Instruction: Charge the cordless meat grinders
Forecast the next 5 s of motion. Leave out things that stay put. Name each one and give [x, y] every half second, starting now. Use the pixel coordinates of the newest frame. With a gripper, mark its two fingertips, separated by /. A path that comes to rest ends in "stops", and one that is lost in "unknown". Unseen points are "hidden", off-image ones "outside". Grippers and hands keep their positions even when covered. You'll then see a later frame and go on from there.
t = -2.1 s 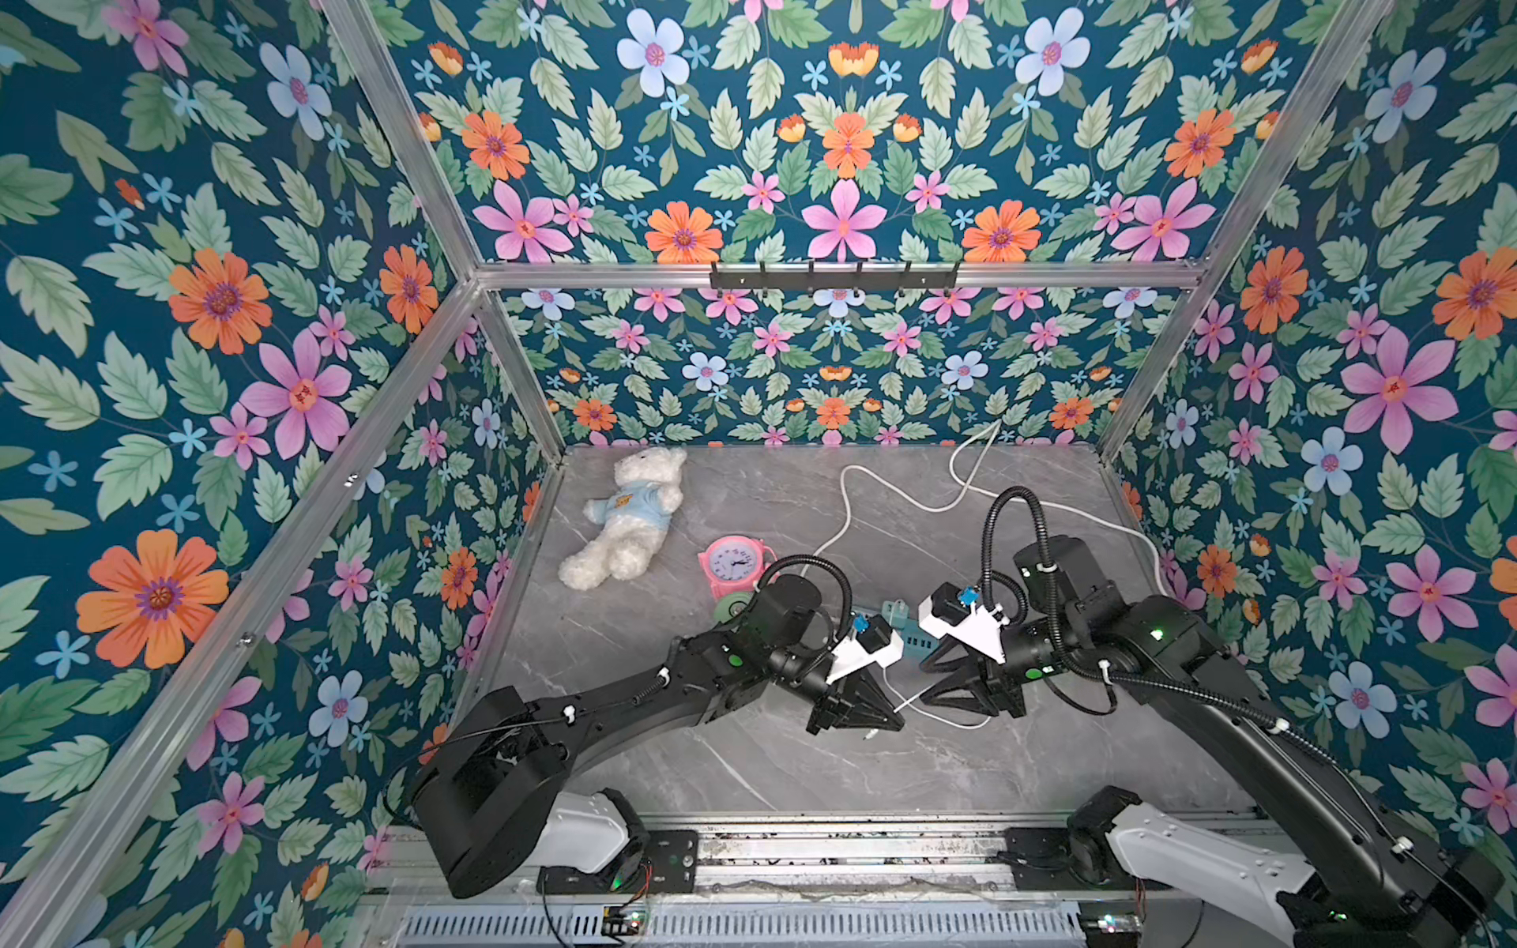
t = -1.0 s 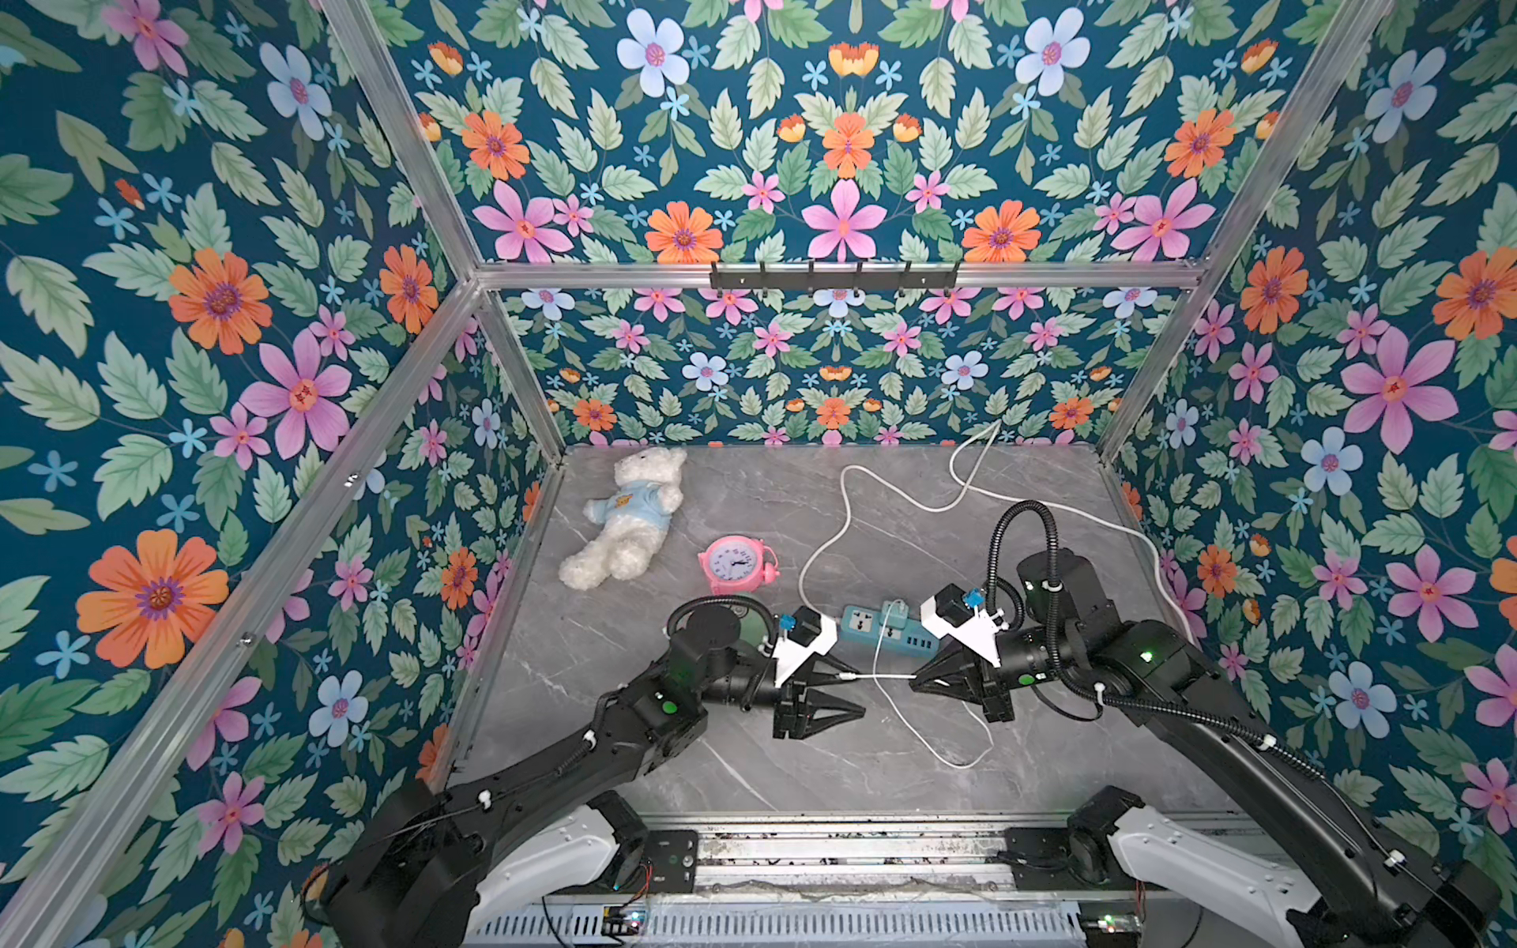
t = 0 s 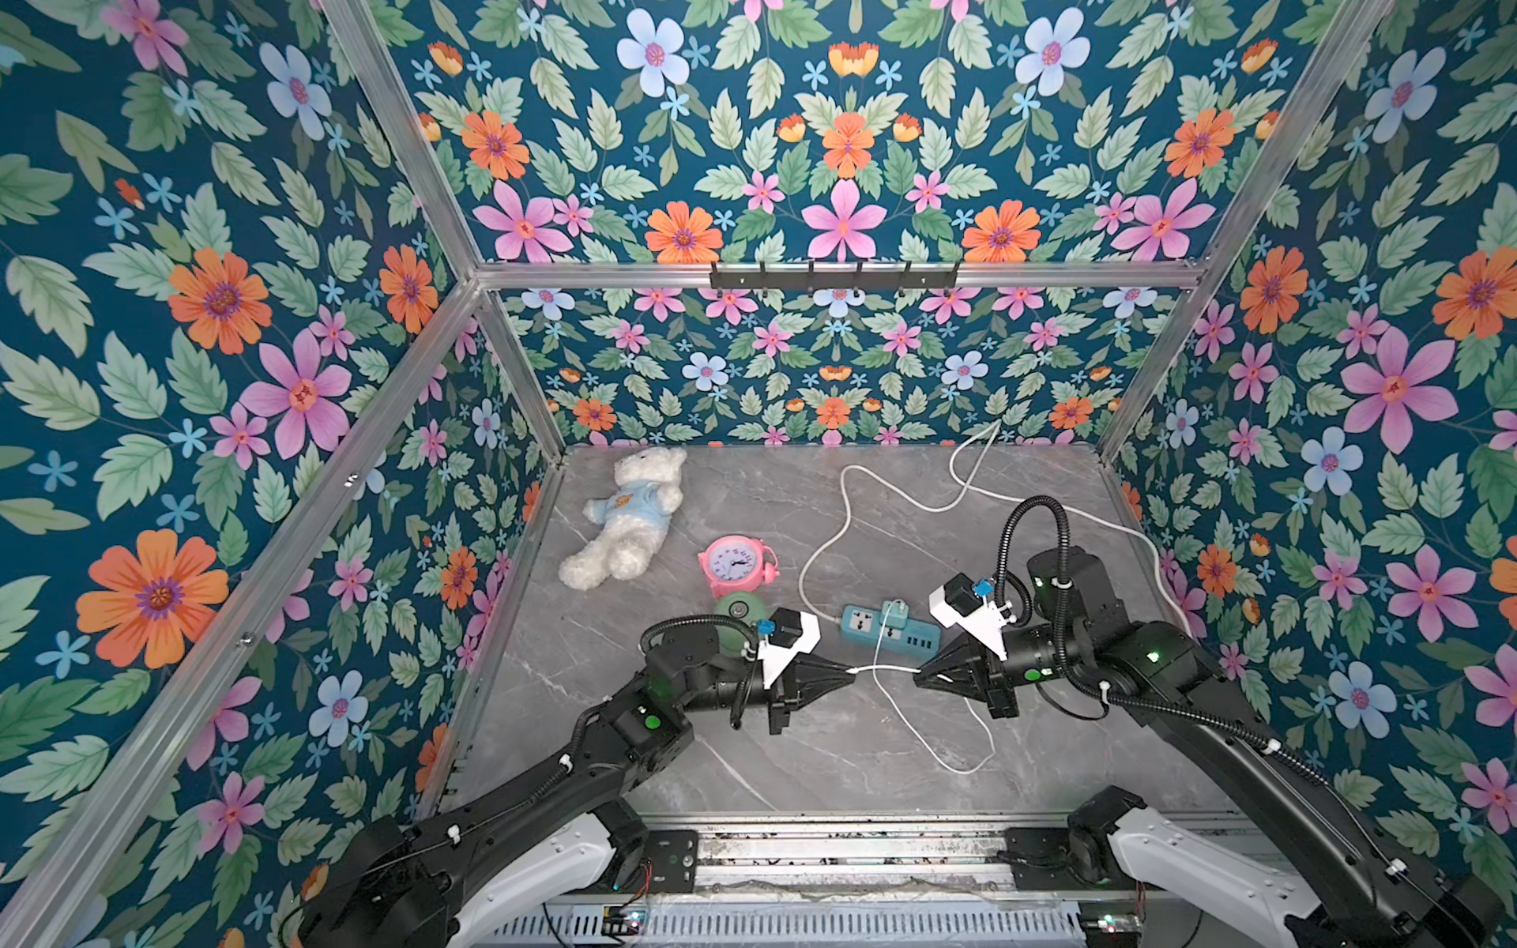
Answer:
robot's left gripper: [853, 673]/[853, 673] [864, 673]/[864, 676] [868, 676]/[868, 679] [861, 673]/[862, 685] [861, 678]/[861, 679] [866, 677]/[867, 678] [870, 683]/[870, 684] [871, 684]/[871, 685] [871, 685]/[871, 685] [864, 667]/[866, 690] [760, 550]/[802, 558]
robot's right gripper: [914, 679]/[914, 679] [884, 683]/[883, 664] [876, 676]/[876, 676] [880, 679]/[880, 679] [878, 677]/[878, 677] [886, 686]/[885, 660] [883, 689]/[879, 668] [878, 684]/[876, 676] [877, 685]/[876, 681] [878, 688]/[878, 686] [895, 672]/[896, 670]

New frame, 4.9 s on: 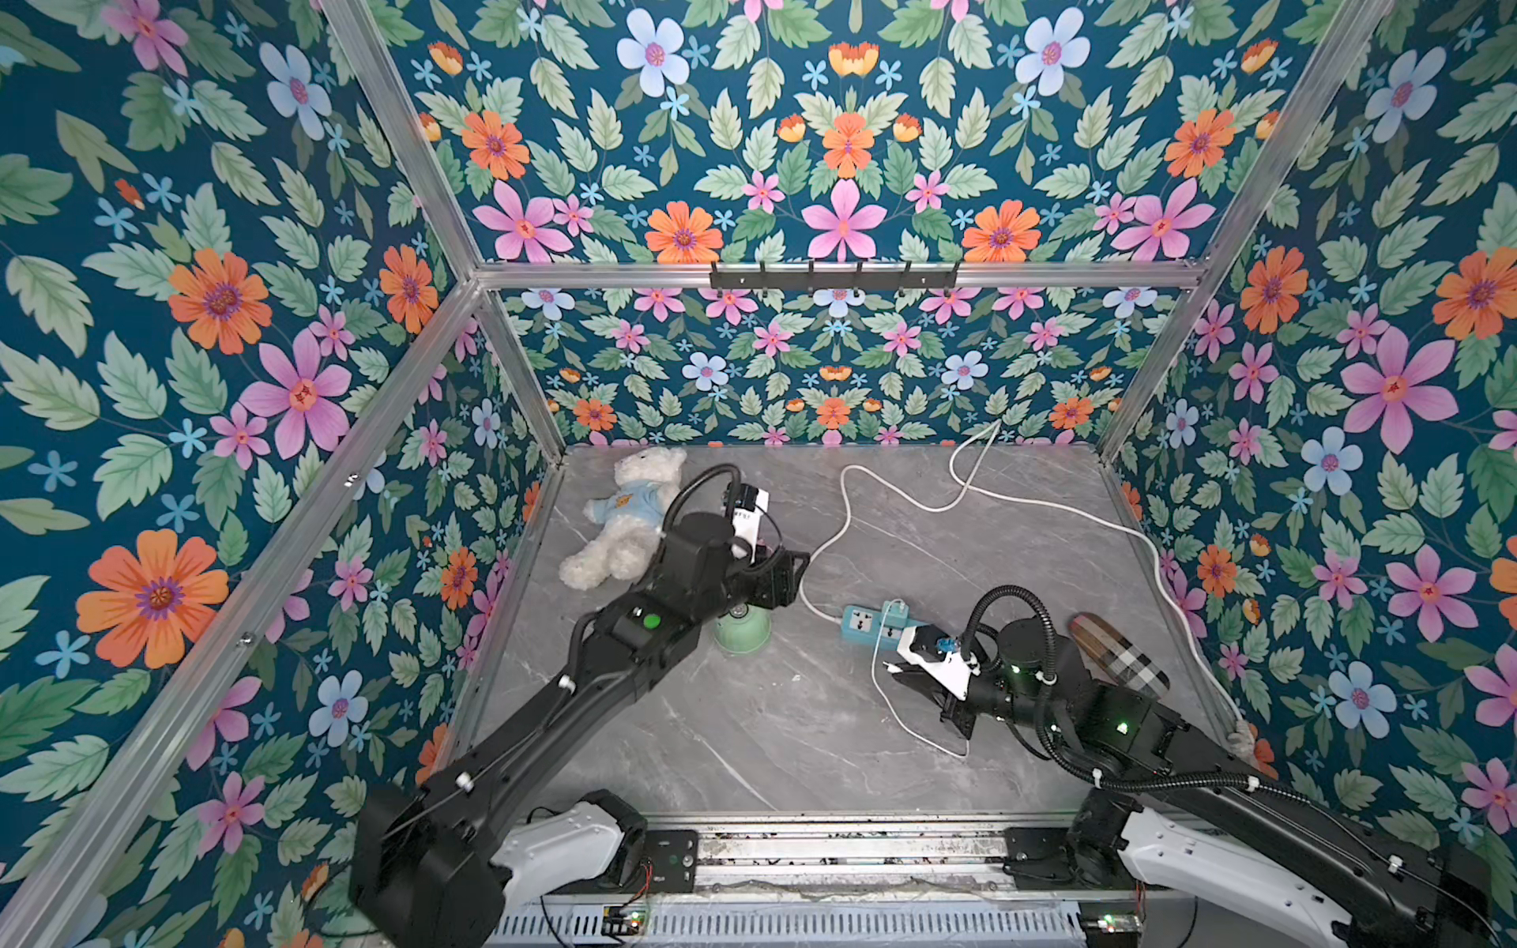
green cordless meat grinder: [742, 623] [742, 623] [744, 628] [732, 649] [732, 649] [730, 649] [759, 647] [765, 653] stops
robot's left gripper: [771, 552]/[811, 560] [723, 580]/[770, 606] [736, 597]/[770, 619] [715, 603]/[769, 623] [707, 632]/[761, 645] [707, 647]/[754, 654] [737, 661]/[779, 632] [756, 679]/[784, 635] [745, 673]/[779, 621] [671, 627]/[724, 591] [709, 618]/[756, 601]
robot's right gripper: [893, 675]/[894, 673] [905, 670]/[906, 669] [911, 670]/[911, 670] [914, 673]/[914, 673] [914, 673]/[915, 672] [916, 669]/[917, 668] [920, 668]/[920, 668] [922, 670]/[922, 669] [919, 671]/[919, 670] [850, 681]/[850, 680] [804, 681]/[804, 681]

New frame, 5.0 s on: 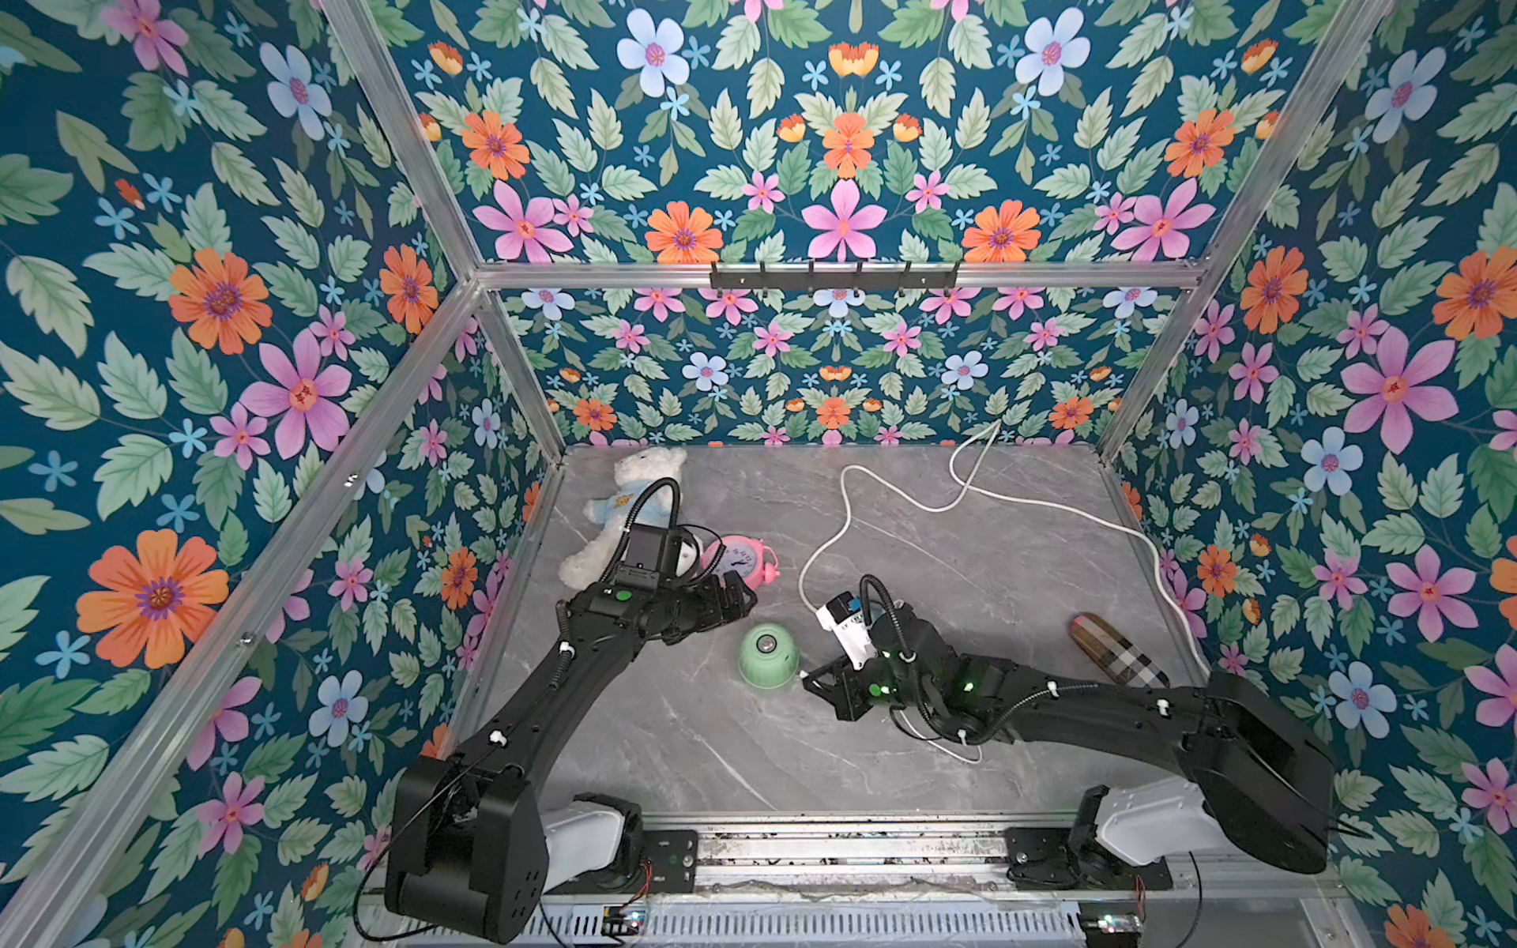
white charging cable: [903, 709] [896, 707] [888, 700] [882, 688] [876, 681] stops
robot's left gripper: [707, 618]/[755, 600] [717, 631]/[762, 620] [731, 602]/[767, 599] [783, 587]/[790, 589] [785, 586]/[794, 590] [788, 595]/[792, 598] [788, 594]/[788, 594] stops
robot's right gripper: [806, 682]/[806, 681] [789, 664]/[790, 664] [792, 652]/[792, 652] [800, 621]/[800, 621] [793, 618]/[793, 618] [796, 608]/[796, 608] [791, 607]/[791, 607] [805, 606]/[811, 587] [796, 620]/[805, 598] [795, 605]/[799, 596] [792, 601]/[794, 595]

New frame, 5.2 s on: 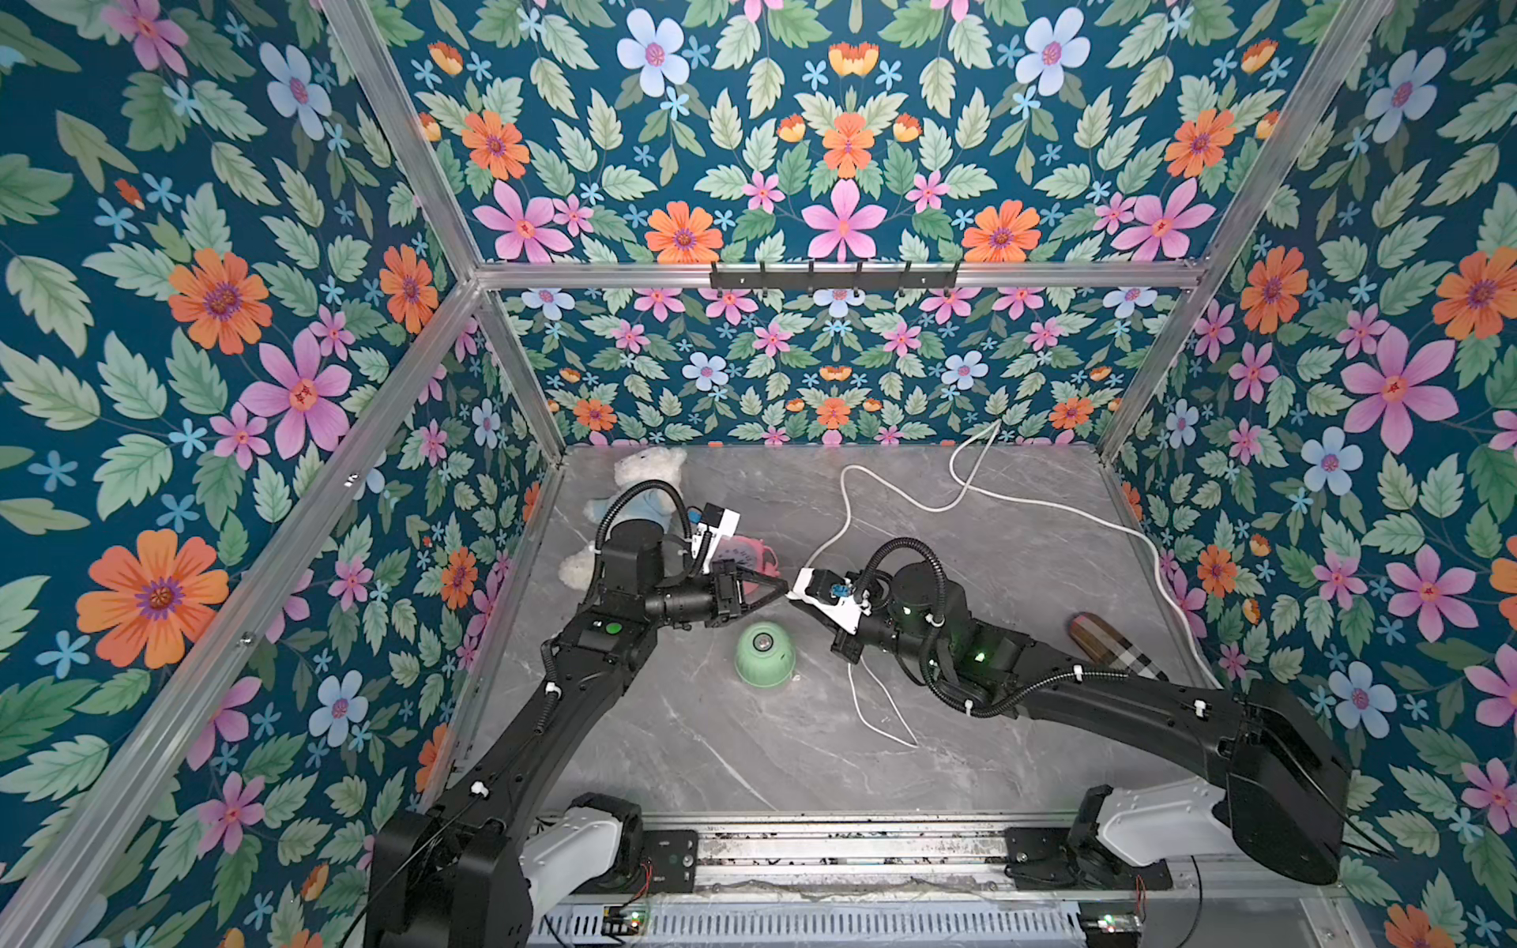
white charging cable: [870, 678] [882, 690] [903, 702] stops
robot's left gripper: [787, 586]/[787, 586] [752, 573]/[774, 566] [705, 620]/[735, 606] [722, 622]/[747, 607] [730, 630]/[754, 616] [730, 644]/[755, 631] stops
robot's right gripper: [793, 599]/[794, 596] [809, 633]/[810, 630] [808, 679]/[810, 677] [795, 668]/[796, 666] [798, 669]/[800, 666] [793, 661]/[795, 659] [796, 668]/[798, 665] [794, 664]/[795, 662] stops

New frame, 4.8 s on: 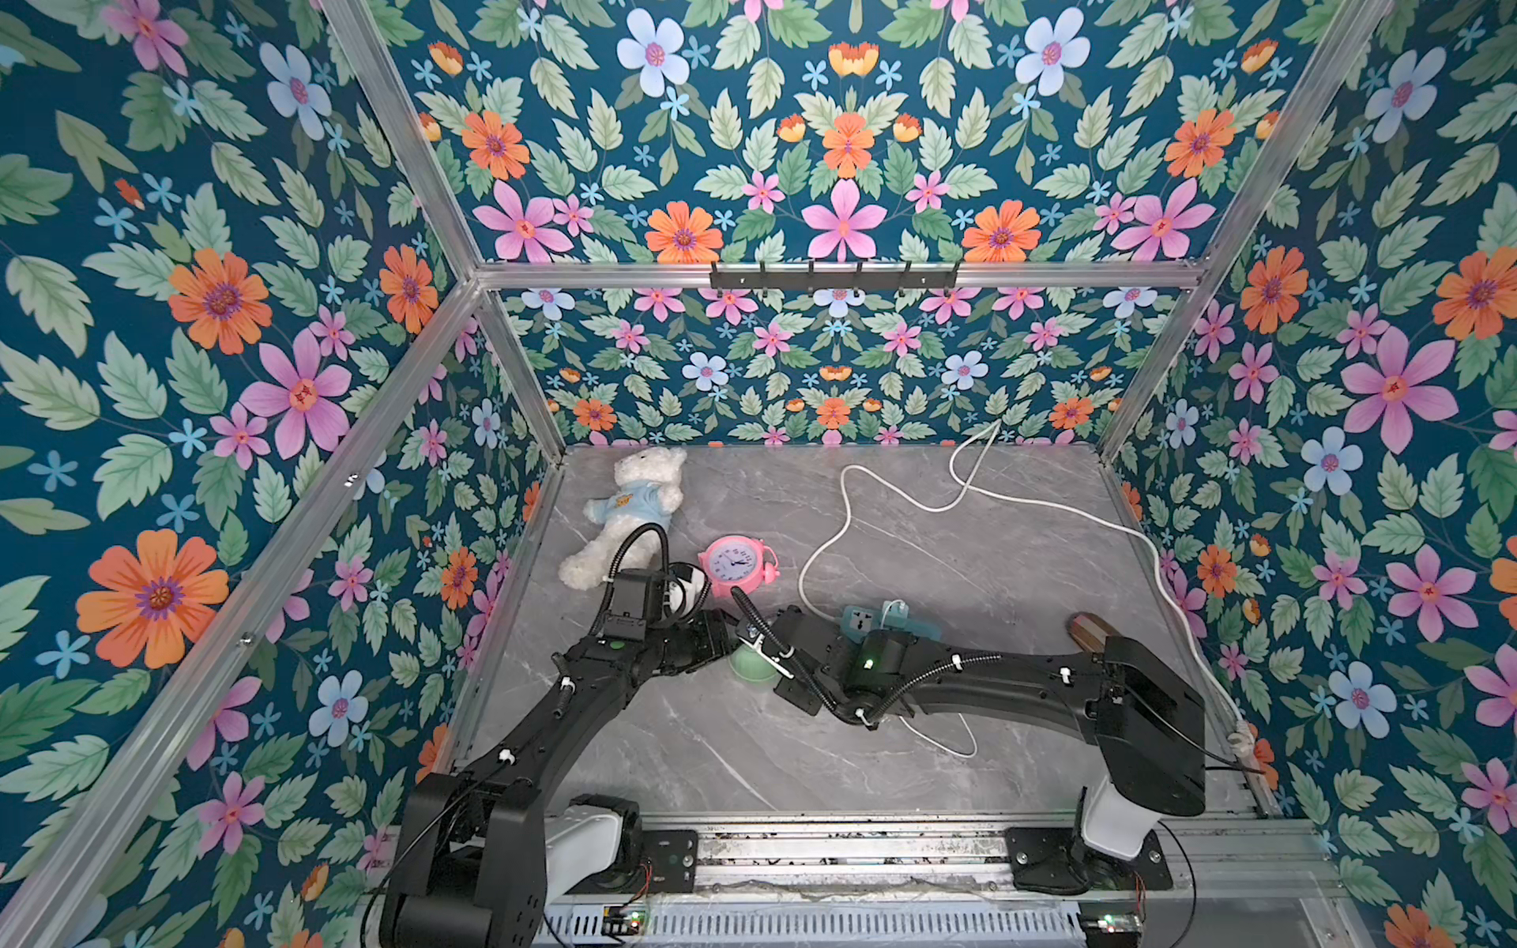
robot's left gripper: [731, 644]/[753, 634] [730, 643]/[752, 633] [729, 641]/[751, 630] [726, 639]/[748, 629] [724, 639]/[748, 628] [717, 622]/[746, 609] [760, 631]/[776, 624] [769, 629]/[773, 626] stops
robot's right gripper: [788, 660]/[789, 658] [785, 658]/[787, 656] [782, 656]/[783, 653] [777, 654]/[779, 651] [778, 654]/[779, 652] [793, 651]/[794, 649] [786, 640]/[787, 637] [774, 633]/[774, 631] [784, 642]/[794, 621] [778, 638]/[787, 627] [779, 634]/[782, 630]

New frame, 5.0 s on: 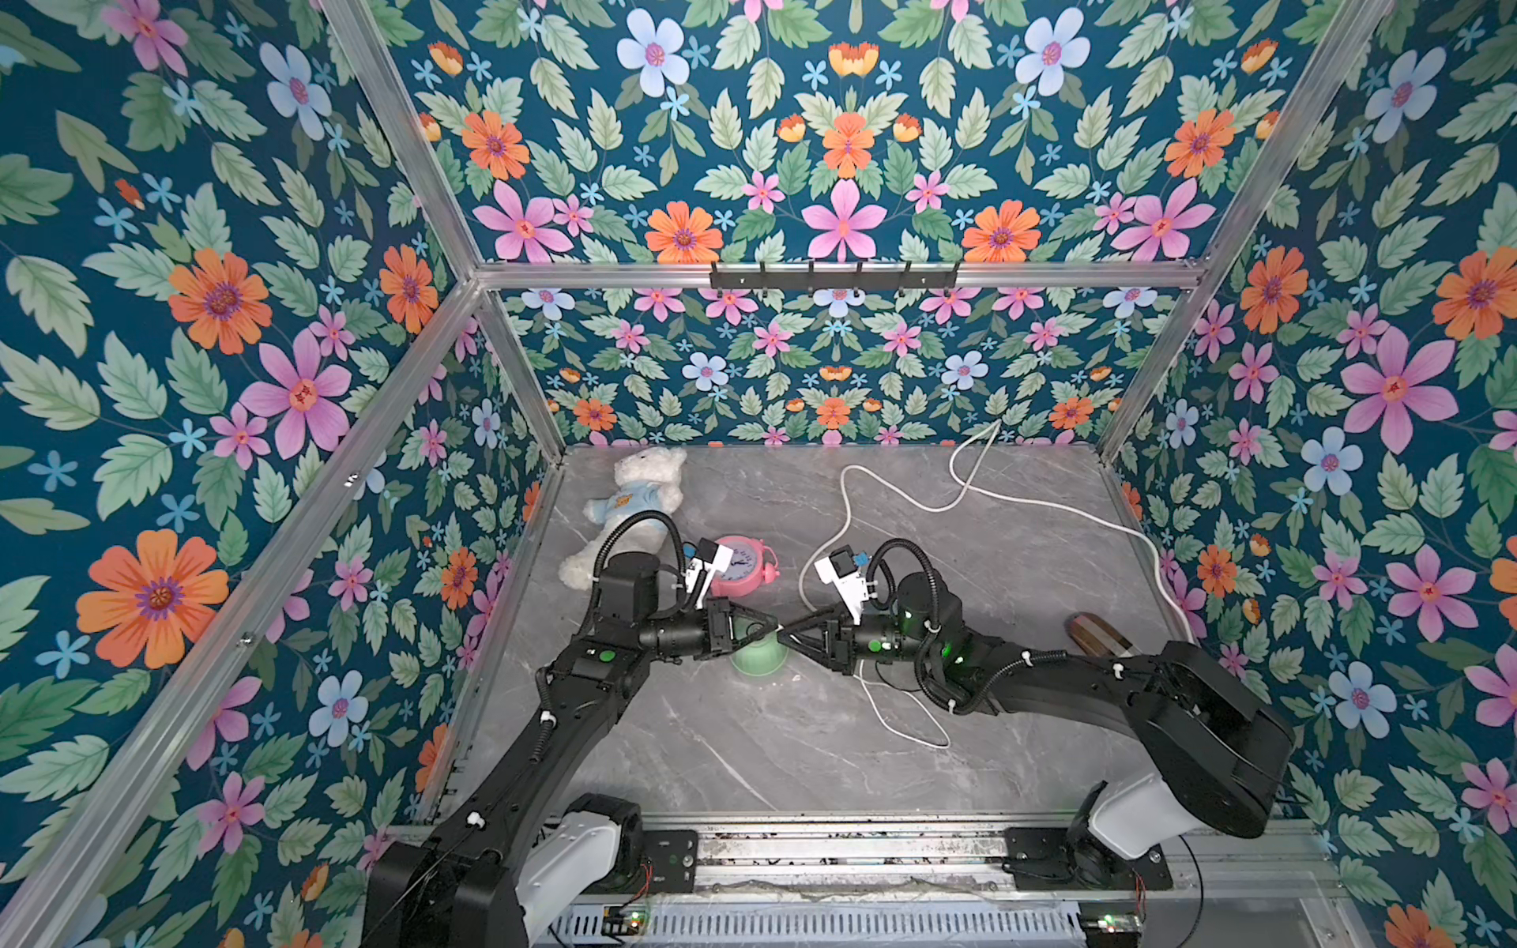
robot's left gripper: [775, 622]/[776, 622] [776, 621]/[776, 620] [775, 619]/[776, 618] [728, 602]/[754, 594] [720, 631]/[748, 621] stops

